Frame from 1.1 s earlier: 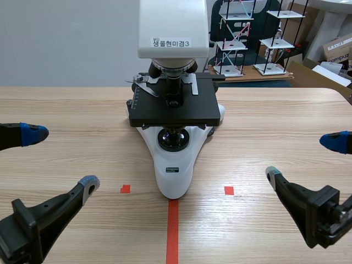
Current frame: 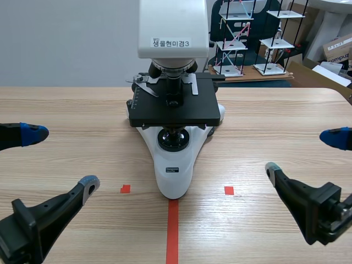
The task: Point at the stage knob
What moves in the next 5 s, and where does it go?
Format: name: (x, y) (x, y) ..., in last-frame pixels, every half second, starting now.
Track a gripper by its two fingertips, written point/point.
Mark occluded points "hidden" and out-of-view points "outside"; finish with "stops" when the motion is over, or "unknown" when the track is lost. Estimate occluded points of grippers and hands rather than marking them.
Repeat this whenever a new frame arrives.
robot's right gripper: (280, 168)/(331, 138) (280, 167)/(331, 136) (309, 151)/(310, 150) (304, 163)/(305, 162) (263, 131)/(263, 131) (237, 113)/(237, 113) (235, 114)/(235, 113) stops

